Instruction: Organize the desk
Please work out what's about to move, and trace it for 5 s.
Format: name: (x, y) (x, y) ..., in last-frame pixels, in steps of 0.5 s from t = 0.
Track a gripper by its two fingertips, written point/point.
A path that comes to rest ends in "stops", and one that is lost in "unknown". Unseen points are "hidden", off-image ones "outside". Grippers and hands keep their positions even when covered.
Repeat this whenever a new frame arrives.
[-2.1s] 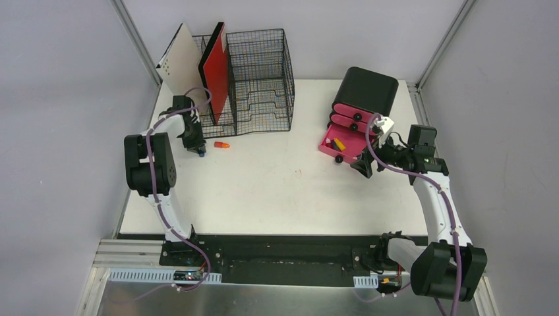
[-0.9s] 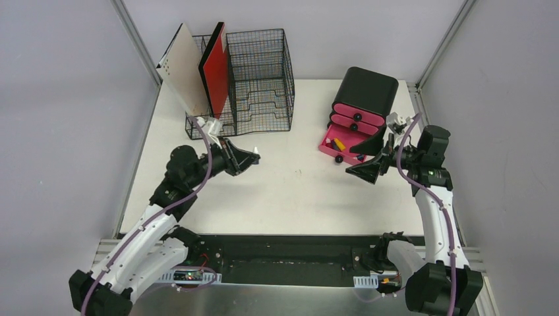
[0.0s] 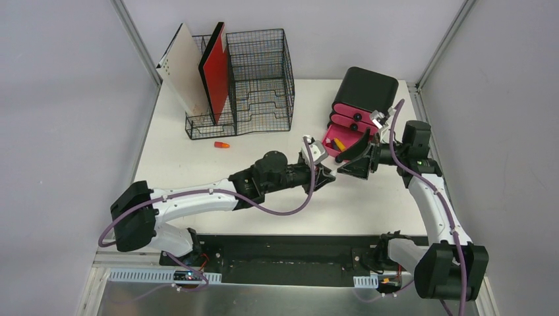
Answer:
small white bottle with blue cap: (333, 175) hidden hidden hidden (341, 160) (351, 153) (356, 148) (346, 153) stops
robot's left gripper: (334, 173)/(335, 176) (337, 171)/(339, 174) (335, 169)/(337, 172) (332, 163)/(338, 171) (326, 157)/(342, 176) (292, 159)/(312, 178) (266, 168)/(287, 180) (254, 168)/(276, 177) (234, 160)/(253, 156) (219, 156)/(234, 144) (215, 154)/(225, 142)
robot's right gripper: (337, 169)/(338, 156) (334, 168)/(334, 161) (333, 166)/(333, 165) (333, 164)/(333, 163) (339, 156)/(340, 155) (356, 145)/(358, 144) (357, 141)/(362, 140) (352, 143)/(373, 135) (348, 158)/(365, 143) stops

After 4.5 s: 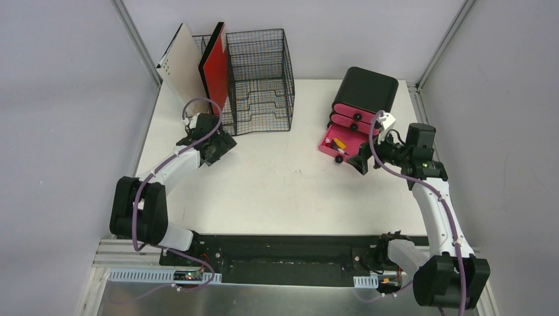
small orange bottle: hidden hidden (222, 145) (221, 146) (221, 156) (230, 169) (250, 168) (272, 166) (290, 161) hidden hidden
robot's left gripper: (218, 156)/(233, 144) (215, 154)/(225, 142) (215, 152)/(223, 141) (216, 149)/(220, 144) (216, 152)/(219, 149) (227, 168)/(229, 165) (250, 161)/(252, 160) (269, 158)/(271, 158) (288, 155)/(290, 156) (313, 149)/(315, 150) (340, 149)/(342, 150)
robot's right gripper: (348, 159)/(364, 144) (347, 160)/(364, 145) (347, 160)/(364, 145) (347, 160)/(364, 145) (347, 160)/(363, 146) (345, 165)/(358, 151) (342, 168)/(351, 153) (340, 167)/(347, 152) (340, 167)/(345, 153) stops

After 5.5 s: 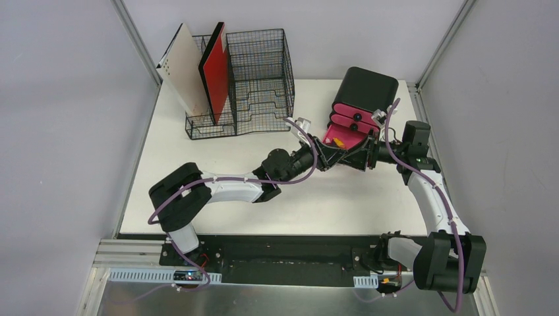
small orange bottle: hidden hidden (344, 155) (355, 155) (362, 151) hidden hidden hidden hidden hidden hidden
pink drawer with black knob: (344, 146) (344, 146) (344, 146) (344, 146) (344, 146) (344, 146) (344, 146) (344, 146) (344, 145) (347, 141) (351, 131)
robot's left gripper: (344, 148)/(347, 150) (345, 148)/(348, 150) (326, 140)/(343, 152) (264, 123)/(285, 137) (257, 137)/(277, 153) stops
robot's right gripper: (339, 160)/(341, 155) (339, 158)/(340, 157) (340, 162)/(341, 160) (352, 161)/(353, 158) (357, 155)/(359, 153) (351, 144)/(353, 142) (346, 153)/(361, 140) (338, 171)/(348, 153) (343, 174)/(345, 170) (345, 165)/(345, 165) (349, 152)/(351, 150)

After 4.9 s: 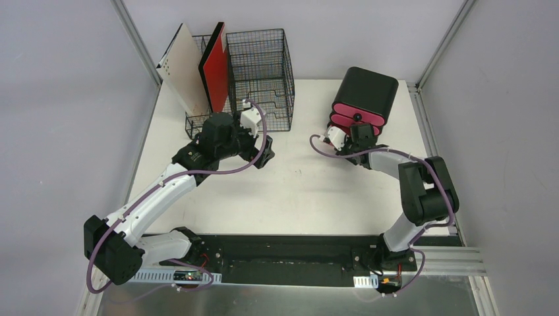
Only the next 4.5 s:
robot's left gripper: (255, 136)/(275, 153) (255, 136)/(274, 153) (254, 135)/(274, 152) (246, 129)/(267, 146) (221, 118)/(246, 136) (223, 120)/(247, 138) stops
robot's right gripper: (349, 154)/(350, 152) (348, 143)/(356, 133) (345, 147)/(358, 133) (365, 146)/(385, 137) (370, 146)/(392, 136) (382, 129)/(406, 129) stops

